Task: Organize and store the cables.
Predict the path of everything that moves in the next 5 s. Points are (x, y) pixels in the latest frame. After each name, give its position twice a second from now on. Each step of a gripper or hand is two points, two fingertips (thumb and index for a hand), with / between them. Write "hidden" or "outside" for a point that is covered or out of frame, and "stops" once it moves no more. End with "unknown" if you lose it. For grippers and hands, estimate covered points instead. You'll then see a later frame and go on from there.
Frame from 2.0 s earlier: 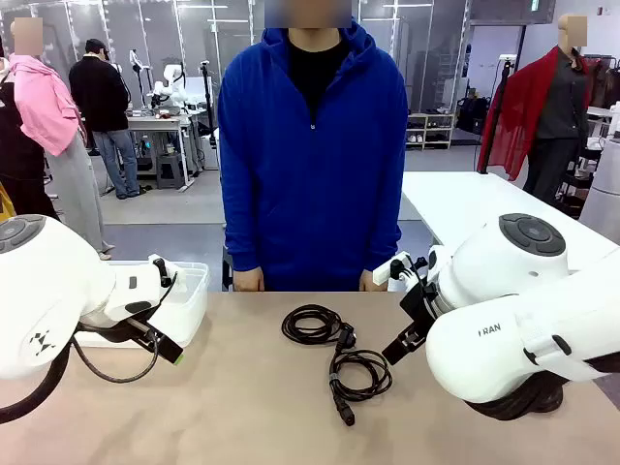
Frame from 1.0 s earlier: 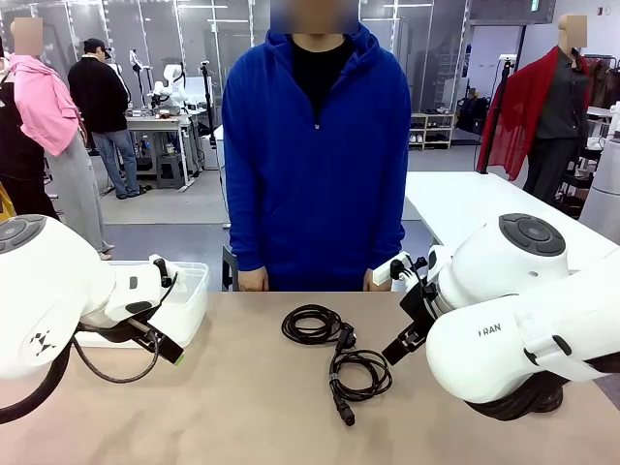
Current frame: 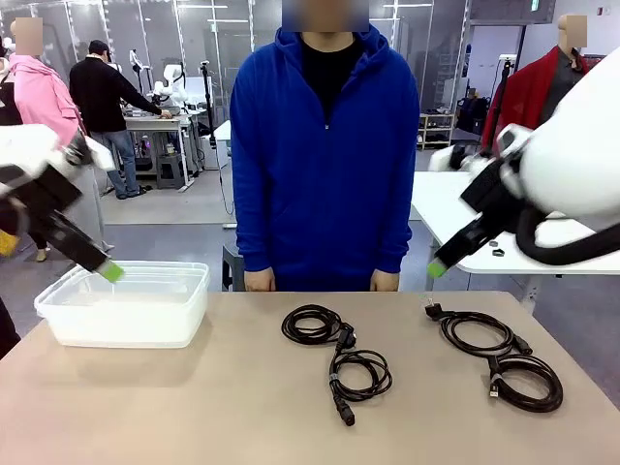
black power cable: (478, 331) (478, 331) (478, 331) (478, 331) (478, 331) (478, 331) (478, 331) (471, 325) (429, 274) (388, 222) (389, 198)
hand on the left: (273, 290)/(266, 296) (276, 290)/(269, 295) (283, 289)/(277, 295) (300, 289)/(293, 295) (306, 289)/(299, 295) (307, 289)/(300, 294) (301, 286)/(295, 292) (300, 286)/(294, 292) (337, 245)/(338, 251) (374, 205)/(382, 210) (393, 188)/(396, 200)
hand on the right: (372, 290)/(378, 296) (375, 290)/(381, 296) (381, 289)/(387, 296) (396, 288)/(402, 293) (404, 288)/(410, 294) (411, 288)/(418, 292) (480, 316)/(504, 319) (480, 319)/(499, 315) (438, 261)/(450, 264) (396, 202)/(400, 213) (392, 181)/(398, 191)
robot's left gripper: (122, 279)/(101, 257) (35, 234)/(12, 214) outside outside outside outside outside outside (52, 224)/(28, 194) (85, 246)/(68, 213) (166, 249)/(133, 228)
robot's right gripper: (463, 256)/(433, 275) (554, 217)/(525, 231) (614, 226)/(586, 237) outside outside stops

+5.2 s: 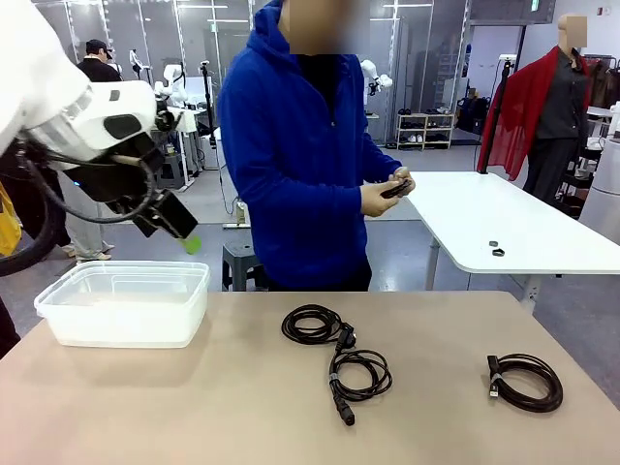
black power cable: (393, 191) (427, 188) (444, 194) (449, 185) (452, 190) (445, 193) (414, 196) hidden hidden hidden hidden
hand on the left: (399, 183)/(398, 199) (429, 193)/(433, 203) (465, 221)/(468, 226) (492, 246)/(497, 249) (472, 223)/(477, 229) (451, 184)/(455, 190) (414, 171)/(420, 175) (369, 174)/(376, 177) (327, 175)/(334, 179) (313, 175)/(321, 180) (332, 175)/(340, 180)
hand on the right: (394, 176)/(402, 185) (420, 181)/(433, 187) (436, 184)/(448, 192) (449, 170)/(458, 170) (444, 170)/(453, 173) (443, 169)/(450, 175) (418, 170)/(423, 178) (380, 174)/(382, 182) (346, 176)/(345, 184) (338, 176)/(336, 185) (353, 175)/(355, 184)
robot's left gripper: (193, 245)/(155, 229) (190, 241)/(152, 225) (196, 247)/(157, 231) (288, 288)/(255, 264) (333, 279)/(304, 253) (356, 296)/(328, 269) (356, 307)/(328, 281) (356, 322)/(323, 298) (355, 333)/(314, 317) (360, 345)/(314, 340) (363, 347)/(316, 345)

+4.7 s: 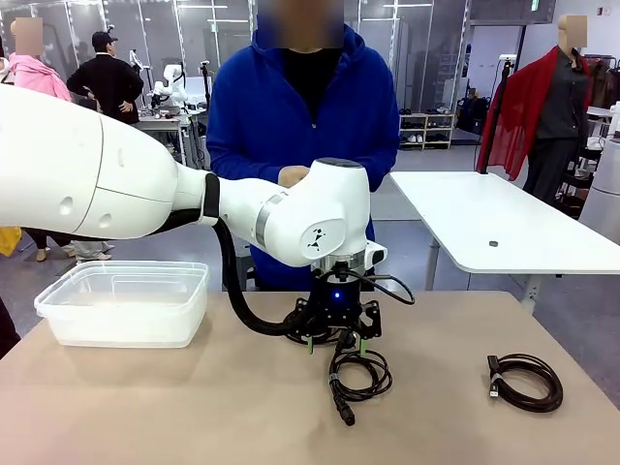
black power cable: (359, 375) (359, 375) (359, 375) (359, 375) (359, 375) (359, 375) (359, 376) (358, 376) (351, 355) (323, 348) (307, 352)
black power cable: hidden hidden (367, 192) (377, 196) (383, 201) (381, 206) (376, 208) (369, 207) (361, 205) (357, 202) (357, 199)
hand on the left: (316, 175)/(324, 180) (343, 174)/(351, 180) (358, 175)/(365, 180) (366, 178)/(373, 184) (370, 180)/(376, 185) (373, 181)/(380, 183) (374, 180)/(379, 188) (365, 184)/(371, 192) (359, 194)/(366, 202) (362, 190)/(370, 195) (364, 186)/(373, 191)
hand on the right: (341, 176)/(339, 185) (361, 173)/(365, 184) (370, 168)/(374, 181) (381, 171)/(385, 183) (378, 172)/(385, 180) (377, 172)/(382, 181) (376, 175)/(376, 183) (367, 178)/(371, 186) (363, 187)/(365, 195) (371, 189)/(371, 198) (376, 183)/(375, 191)
robot's left gripper: (360, 348)/(313, 346) (361, 347)/(314, 345) (358, 349)/(312, 348) (356, 361)/(312, 362) (356, 376)/(313, 377) (338, 382)/(330, 382) (336, 380)/(332, 380) (338, 379)/(330, 379) (330, 353)/(321, 353) (305, 345)/(297, 344) (281, 349)/(272, 347)

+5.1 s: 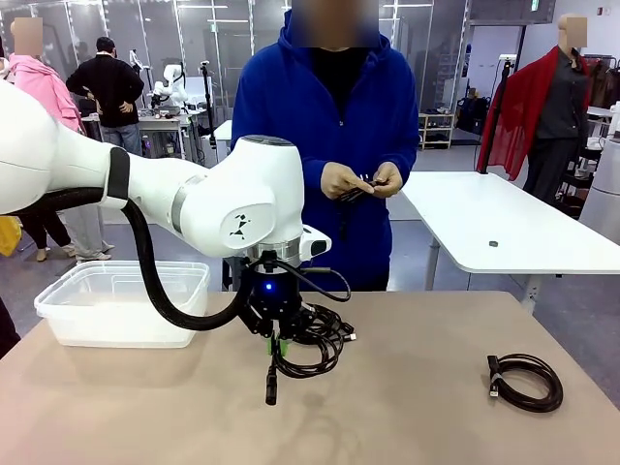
black power cable: (304, 354) (309, 352) (279, 333) (239, 304) (188, 276) (146, 257) (126, 252) (120, 252) (113, 253) (109, 255) (114, 264)
hand on the left: (364, 185)/(374, 191) (372, 170)/(378, 186) (366, 177)/(373, 183) (363, 183)/(370, 186) (362, 186)/(368, 190) stops
hand on the right: (377, 181)/(375, 189) (380, 181)/(377, 189) (376, 180)/(371, 188) (374, 183)/(368, 190) (374, 186)/(366, 194) (372, 190)/(365, 198) stops
robot's left gripper: (283, 349)/(274, 348) (287, 347)/(278, 346) (276, 337)/(268, 335) (227, 298)/(220, 294) (179, 271)/(173, 267) (134, 252)/(127, 249) (111, 250)/(105, 248) (114, 251)/(108, 249) (108, 254)/(101, 253) (95, 251)/(88, 250) (100, 262)/(93, 262)

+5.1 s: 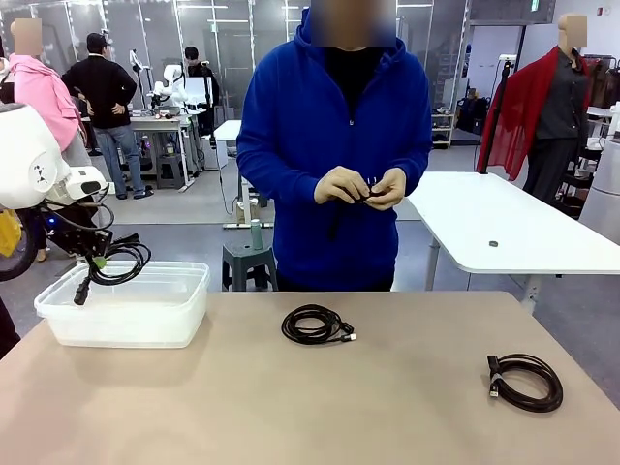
black power cable: (115, 265) (114, 278) (113, 299) (111, 304) stops
black power cable: (355, 201) (355, 201) (356, 203) (356, 203) (356, 201) (357, 201) (359, 200) (364, 202) (370, 215) (379, 246) (400, 277)
hand on the left: (363, 189)/(369, 196) (363, 188)/(369, 197) (360, 193)/(366, 199) (362, 193)/(368, 195) (364, 191)/(371, 189) (368, 195)/(376, 199) (370, 188)/(377, 192) (374, 192)/(382, 195) (375, 205)/(380, 215) (368, 239)/(367, 257) (342, 250)/(339, 264)
hand on the right: (373, 190)/(367, 200) (374, 190)/(369, 200) (372, 190)/(371, 199) (373, 190)/(371, 199) (374, 191)/(370, 199) (377, 191)/(374, 199) (379, 191)/(376, 198) (383, 191)/(381, 198) (385, 205)/(384, 213) (393, 239)/(407, 249) (418, 264)/(433, 276)
robot's left gripper: (100, 265)/(94, 264) (99, 283)/(93, 282) (100, 301)/(90, 300) (101, 299)/(80, 298) (103, 288)/(70, 287) (103, 287)/(67, 285) (103, 287)/(67, 285) (103, 287)/(67, 285) (103, 287)/(67, 285) (103, 287)/(67, 285) (97, 272)/(63, 268)

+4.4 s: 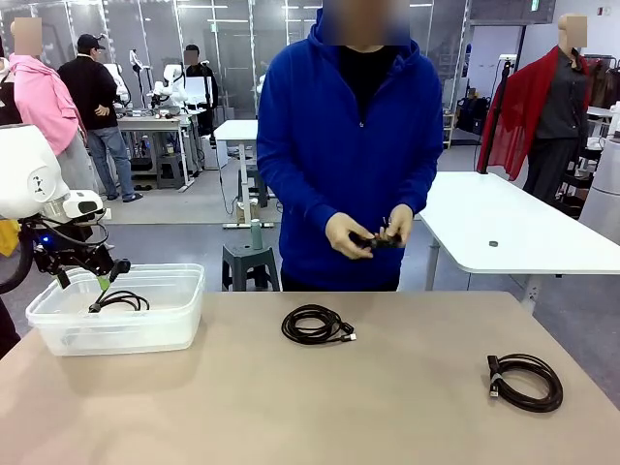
black power cable: (375, 240) (396, 271) (417, 301) (438, 331) stops
coiled black HDMI cable: (316, 325) (316, 325) (316, 325) (316, 325) (316, 325) (316, 325) (316, 325) (313, 322) (307, 314) (300, 307) (284, 293)
hand on the left: (373, 236)/(372, 256) (347, 248)/(345, 263) (321, 260)/(318, 270) (295, 271)/(291, 277) (284, 283)/(277, 290) (277, 292)/(270, 299) (290, 290)/(284, 297) (293, 288)/(286, 294) (302, 289)/(293, 295) (311, 290)/(299, 296) (296, 274)/(288, 284)
hand on the right: (388, 233)/(402, 243) (413, 259)/(428, 271) (438, 285)/(453, 299) (462, 310)/(479, 326) (423, 277)/(432, 287) (396, 255)/(400, 262) (398, 273)/(402, 279) (400, 281)/(403, 288) (395, 280)/(397, 287) (390, 279)/(392, 286) (372, 279)/(374, 286)
robot's left gripper: (103, 287)/(67, 285) (101, 276)/(66, 273) (70, 259)/(38, 249) (38, 257)/(13, 240) (19, 266)/(3, 245) (30, 282)/(19, 256) (25, 284)/(14, 256) stops

